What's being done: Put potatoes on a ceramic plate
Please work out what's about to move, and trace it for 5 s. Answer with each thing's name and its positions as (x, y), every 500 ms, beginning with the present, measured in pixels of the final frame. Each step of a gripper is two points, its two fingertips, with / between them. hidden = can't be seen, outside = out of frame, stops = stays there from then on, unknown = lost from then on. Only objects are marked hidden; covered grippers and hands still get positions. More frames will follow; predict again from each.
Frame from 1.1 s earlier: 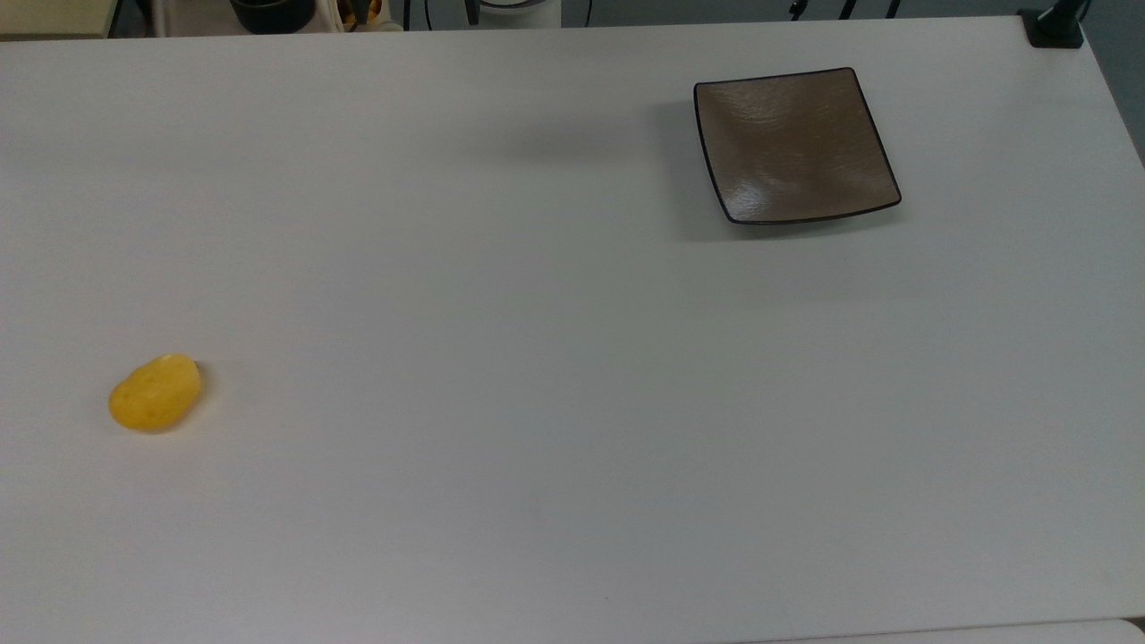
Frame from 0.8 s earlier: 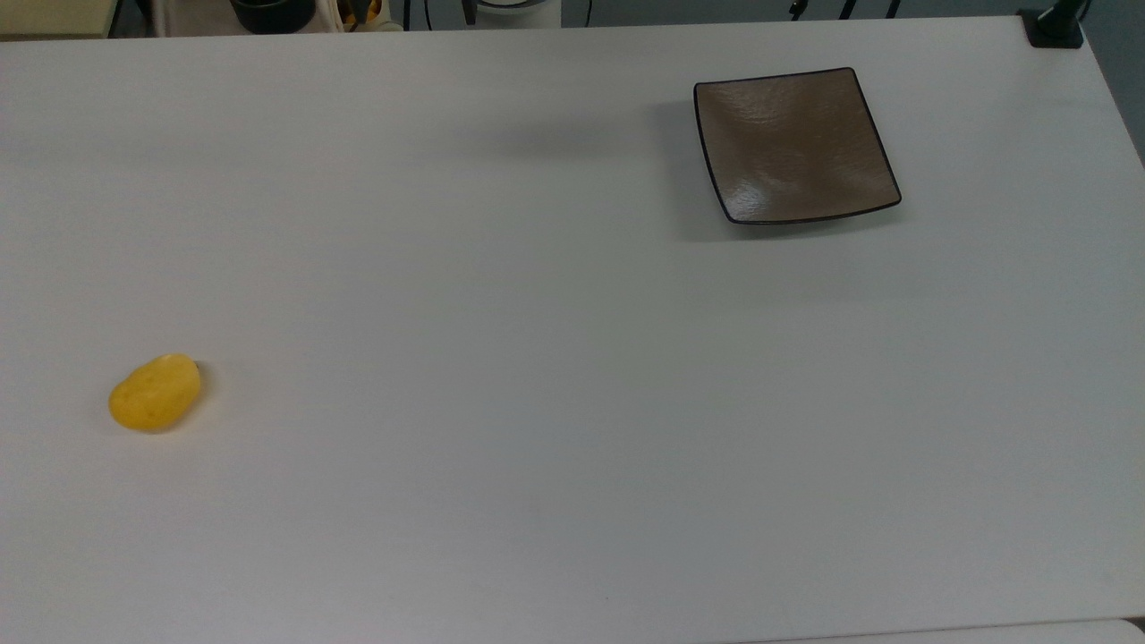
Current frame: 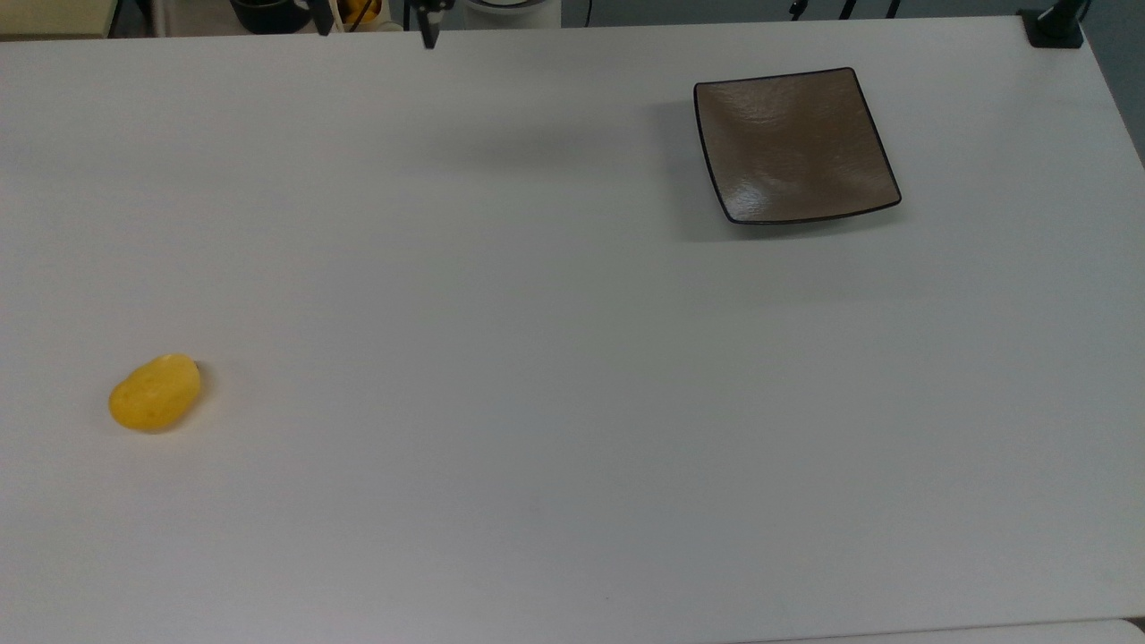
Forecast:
yellow potato: (156, 394) (156, 394) (156, 394) (156, 394) (156, 394) (153, 392) (148, 388) (140, 380) (125, 319) (260, 162) (429, 70)
gripper: (331, 32)/(427, 43) (235, 97)/(311, 135) (149, 213)/(193, 268) (114, 292)/(148, 351) (127, 340)/(161, 397) (133, 358)/(168, 414) (134, 371)/(160, 408) (128, 370)/(153, 406) (112, 309)/(140, 346) (235, 154)/(280, 181) (403, 57)/(467, 52)

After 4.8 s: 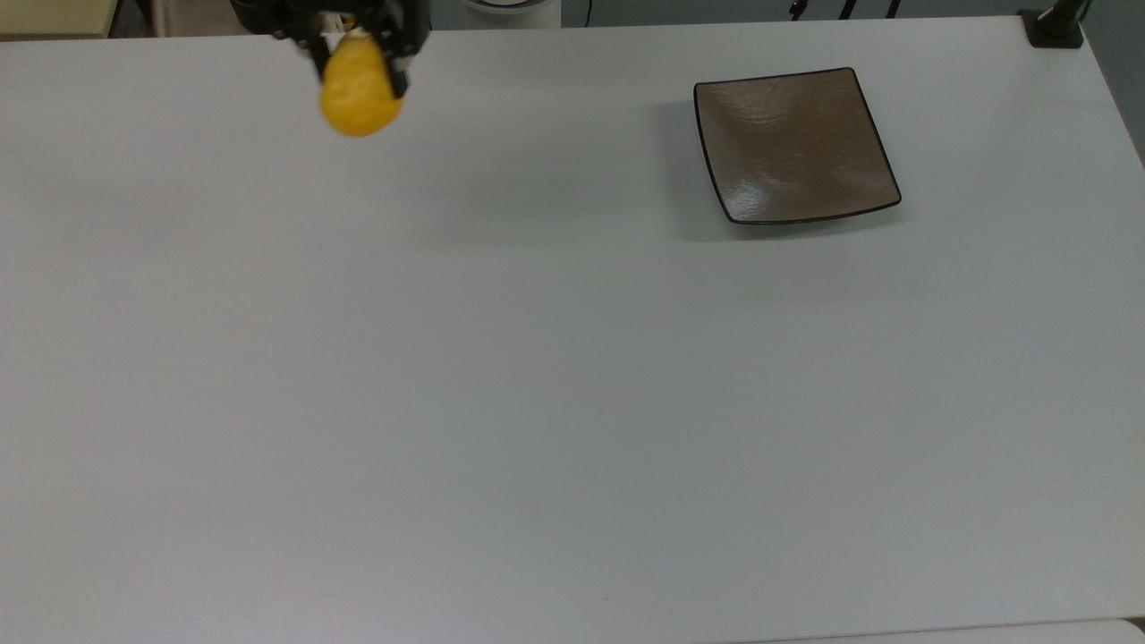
yellow potato: (361, 86) (553, 42) (742, 16) (791, 83) (789, 130) (782, 139) stops
gripper: (341, 81)/(404, 87) (519, 43)/(581, 29) (706, 19)/(763, 1) (778, 85)/(830, 74) (767, 133)/(813, 126) (758, 145)/(815, 140) (723, 119)/(802, 118) (584, 6)/(679, 23) outside (374, 5)/(475, 8) (376, 47)/(475, 44)

